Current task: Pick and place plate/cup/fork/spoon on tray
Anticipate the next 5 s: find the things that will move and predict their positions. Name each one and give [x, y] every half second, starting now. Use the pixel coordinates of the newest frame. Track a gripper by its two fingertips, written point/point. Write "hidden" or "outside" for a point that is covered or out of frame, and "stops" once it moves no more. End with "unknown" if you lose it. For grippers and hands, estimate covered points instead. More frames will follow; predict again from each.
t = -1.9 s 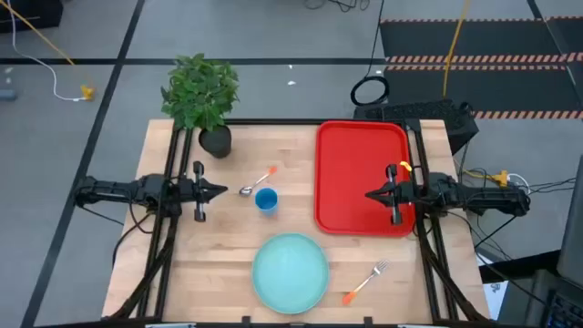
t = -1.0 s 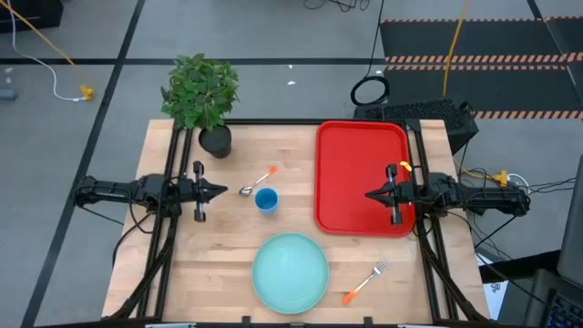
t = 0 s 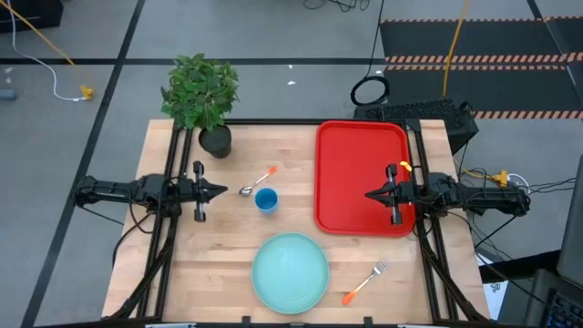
robot's left gripper: [228, 190]/[228, 190] [228, 190]/[228, 190] [228, 190]/[228, 190] [228, 190]/[228, 190] [228, 190]/[228, 190] [228, 189]/[228, 189] [224, 186]/[224, 186] [241, 184]/[241, 184] [266, 203]/[265, 211] [267, 206]/[266, 214] [264, 202]/[262, 210]
robot's right gripper: [364, 197]/[364, 197] [364, 197]/[364, 197] [365, 197]/[365, 197] [380, 189]/[380, 189] [390, 170]/[390, 170] [355, 158]/[355, 158] [333, 175]/[333, 175] [326, 181]/[326, 181] [326, 194]/[326, 194] stops

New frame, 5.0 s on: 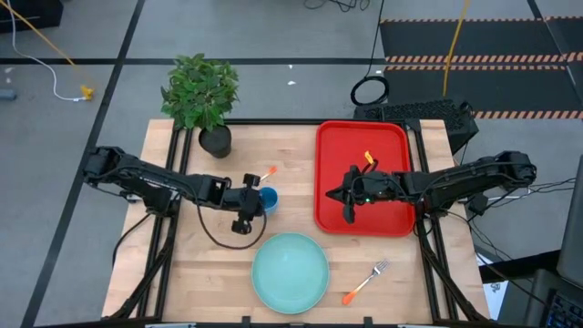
blue plastic cup: [267, 200] [266, 196] [276, 195] [285, 194] [293, 194] [296, 194] [295, 195] [297, 196] [298, 196] [305, 188] [322, 170]
robot's left gripper: [264, 202]/[262, 210] [262, 207]/[262, 207] [270, 207]/[270, 208] [278, 206]/[277, 206] [283, 204]/[282, 205] [286, 205]/[286, 205] [286, 206]/[285, 206] [287, 208]/[287, 208] [288, 208]/[287, 208] [289, 194]/[287, 199] [280, 164]/[280, 174]
robot's right gripper: [325, 194]/[325, 194] [322, 193]/[322, 193] [314, 196]/[314, 196] [309, 196]/[309, 190] [308, 202]/[309, 184] [303, 204]/[304, 184] [299, 209]/[300, 187] [299, 212]/[299, 187] [297, 210]/[297, 188] [300, 204]/[302, 183] [317, 185]/[322, 165]

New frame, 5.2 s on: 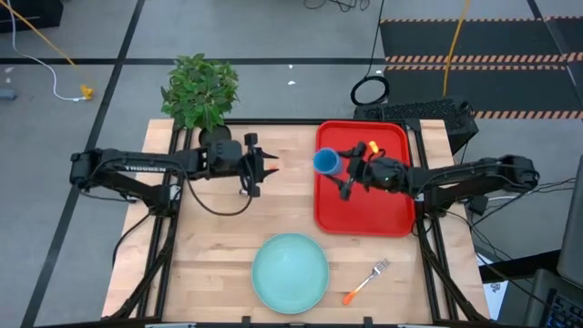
blue plastic cup: [329, 163] [355, 146] [381, 129] [394, 129] [395, 129] [396, 132] [396, 132] [393, 134] stops
robot's right gripper: [324, 171]/[332, 153] [346, 139]/[361, 128] [371, 133]/[389, 129] [383, 131]/[401, 131] [384, 130]/[401, 130] [386, 132]/[403, 133] [385, 132]/[403, 134] [381, 136]/[400, 137] [381, 139]/[399, 139] stops

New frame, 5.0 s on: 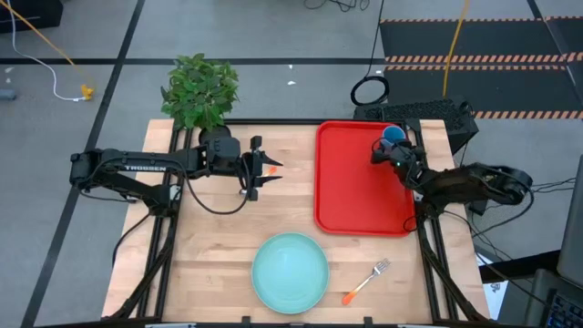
robot's right gripper: [380, 142]/[398, 142] [383, 142]/[402, 141] [383, 147]/[401, 146] [379, 148]/[399, 146] [377, 154]/[397, 152] [375, 159]/[394, 156] [375, 162]/[383, 160] [378, 161]/[378, 161] [382, 155]/[382, 155] [384, 148]/[384, 148] [383, 149]/[383, 149]

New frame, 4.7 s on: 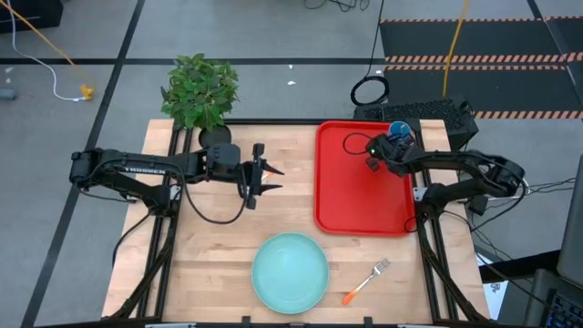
robot's left gripper: [284, 175]/[282, 186] [284, 175]/[282, 186] [284, 175]/[282, 186] [284, 175]/[282, 185] [285, 174]/[283, 185] [281, 187]/[278, 197] [273, 222]/[268, 232] [251, 257]/[244, 267] [250, 271]/[243, 278] [256, 275]/[248, 279] [251, 274]/[251, 274]
robot's right gripper: [387, 144]/[387, 144] [389, 152]/[389, 152] [395, 147]/[395, 147] [396, 141]/[396, 141] [395, 138]/[395, 138] [379, 154]/[379, 154] [361, 165]/[361, 165] [346, 173]/[346, 173] [335, 201]/[335, 201] [331, 206]/[331, 206] [330, 205]/[330, 205]

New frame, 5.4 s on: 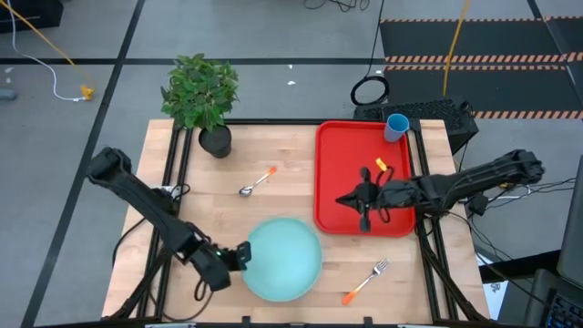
turquoise plate: [281, 259] [294, 224] [312, 177] [345, 160] [361, 159] [361, 160] [359, 162] [359, 163] stops
robot's left gripper: [246, 268]/[246, 268] [261, 239]/[260, 239] [285, 204]/[284, 204] [316, 184]/[316, 184] [338, 181]/[337, 182] [339, 187]/[338, 187] [338, 187]/[337, 188] [338, 186]/[337, 187] [341, 187]/[340, 188] [340, 189]/[339, 191] [344, 188]/[341, 193]
robot's right gripper: [336, 199]/[336, 199] [354, 190]/[354, 190] [360, 180]/[360, 180] stops

